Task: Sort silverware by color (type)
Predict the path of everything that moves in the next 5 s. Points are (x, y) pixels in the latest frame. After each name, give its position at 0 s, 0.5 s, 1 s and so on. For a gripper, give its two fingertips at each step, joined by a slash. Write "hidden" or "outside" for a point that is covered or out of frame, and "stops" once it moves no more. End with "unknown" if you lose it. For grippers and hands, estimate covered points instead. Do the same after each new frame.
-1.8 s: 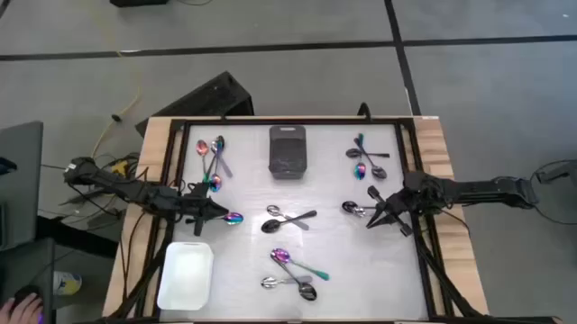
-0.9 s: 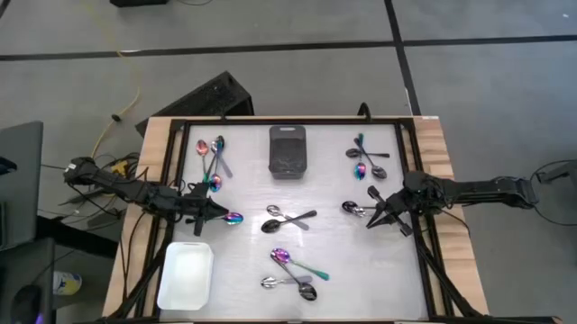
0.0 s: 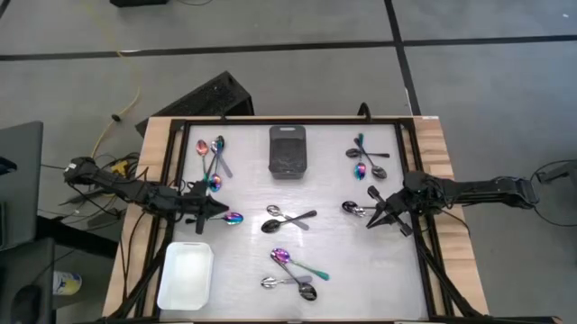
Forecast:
silver spoon: (374, 215) (374, 215) (374, 215) (374, 215) (374, 215) (374, 215) (374, 215) (371, 214) (366, 213) (362, 211) (371, 238)
robot's left gripper: (230, 208)/(230, 208) (230, 203)/(230, 203) (230, 174)/(230, 174) (241, 172)/(243, 182) (241, 165)/(245, 183) stops
robot's right gripper: (367, 229)/(366, 227) (368, 223)/(367, 222) (357, 182)/(357, 179) (347, 186)/(347, 180) (369, 212)/(372, 201) (373, 219)/(376, 208) (374, 223)/(377, 212) (376, 223)/(379, 215) (375, 221)/(376, 218) (366, 218)/(366, 214) (349, 227)/(350, 224)

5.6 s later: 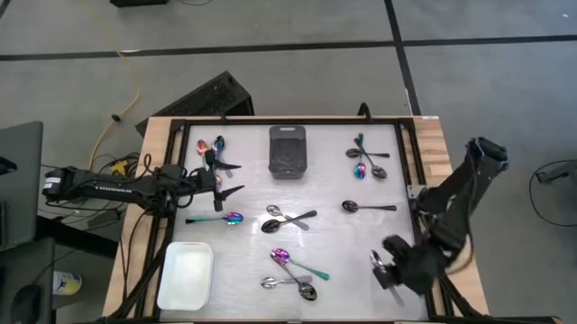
robot's right gripper: (388, 287)/(391, 286) (399, 297)/(403, 295) (390, 288)/(395, 286) (391, 293)/(402, 287) (369, 263)/(376, 255) (347, 236)/(348, 224) (320, 226)/(318, 214) (293, 198)/(294, 185) (284, 204)/(286, 191) (287, 213)/(287, 201) (282, 225)/(279, 214)

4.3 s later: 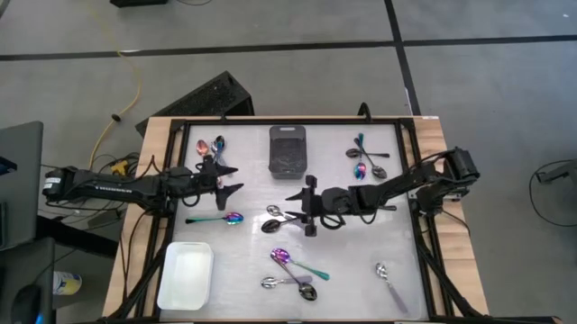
black spoon: (288, 221) (288, 221) (288, 221) (287, 222) (287, 215) (294, 178) (289, 146) (284, 142) (284, 144) (284, 148) (283, 151)
robot's right gripper: (285, 212)/(286, 200) (284, 220)/(283, 208) (285, 229)/(282, 219) (281, 230)/(278, 221) (279, 220)/(279, 219) (281, 176)/(281, 175) (275, 135)/(276, 135) (280, 134)/(280, 134) (282, 138)/(283, 137) (282, 139)/(284, 138) (287, 135)/(288, 134)

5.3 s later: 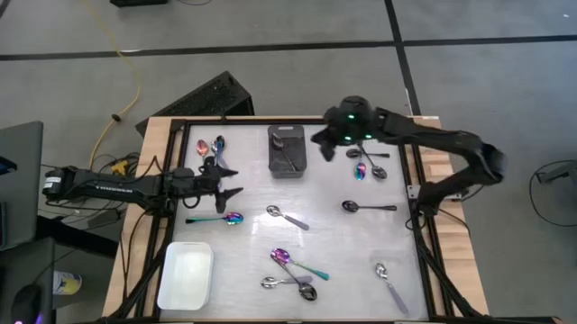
iridescent spoon: (216, 167) (216, 167) (216, 167) (216, 167) (216, 167) (216, 167) (216, 168) (215, 167) (217, 163) (229, 165) (232, 191)
robot's left gripper: (239, 173)/(244, 187) (240, 168)/(245, 182) (240, 167)/(245, 182) (220, 168)/(227, 182) (207, 157)/(217, 165) (214, 159)/(224, 166) (216, 163)/(223, 168) (219, 164)/(220, 165) (219, 158)/(220, 158) (235, 156)/(236, 156) (238, 185)/(238, 186)
robot's right gripper: (312, 141)/(313, 139) (336, 191)/(336, 187) (331, 210)/(332, 206) (325, 210)/(325, 206) (325, 211)/(325, 207) (326, 214)/(325, 210) (326, 214)/(325, 210) (326, 214)/(325, 210) (326, 214)/(325, 210) (326, 214)/(326, 210) (322, 214)/(321, 210)

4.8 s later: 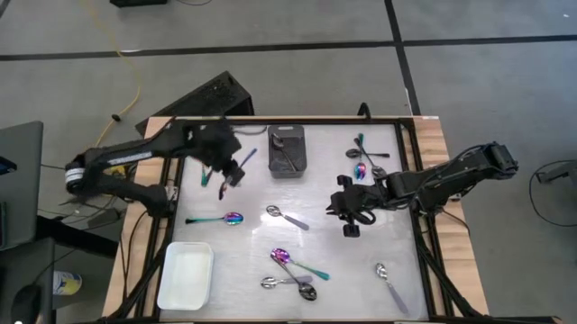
iridescent spoon: (236, 174) (225, 218) (204, 270) (190, 270) (179, 271) (182, 272) (185, 273) stops
robot's left gripper: (241, 170)/(242, 171) (230, 218)/(230, 218) (210, 266)/(211, 266) (185, 269)/(186, 270) (186, 265)/(186, 266) (188, 267)/(189, 267) (189, 270)/(189, 270) (191, 268)/(192, 269) (191, 272)/(192, 272) stops

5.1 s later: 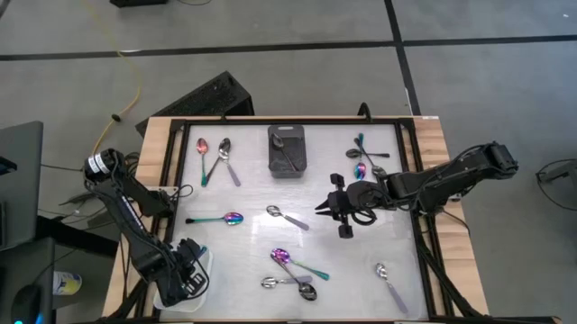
robot's left gripper: (190, 272)/(191, 273) (184, 275)/(189, 279) (185, 273)/(191, 280) (189, 265)/(196, 273) (217, 233)/(221, 244) (242, 199)/(247, 209) (265, 199)/(266, 212) (270, 228)/(267, 241) (270, 216)/(268, 229) stops
robot's right gripper: (316, 214)/(315, 210) (317, 215)/(316, 210) (317, 215)/(316, 210) (317, 215)/(316, 210) (316, 213)/(316, 208) (315, 197)/(314, 193) (322, 203)/(322, 199) (326, 228)/(326, 224) (294, 225)/(295, 221) (286, 221)/(290, 208) (286, 225)/(291, 212)

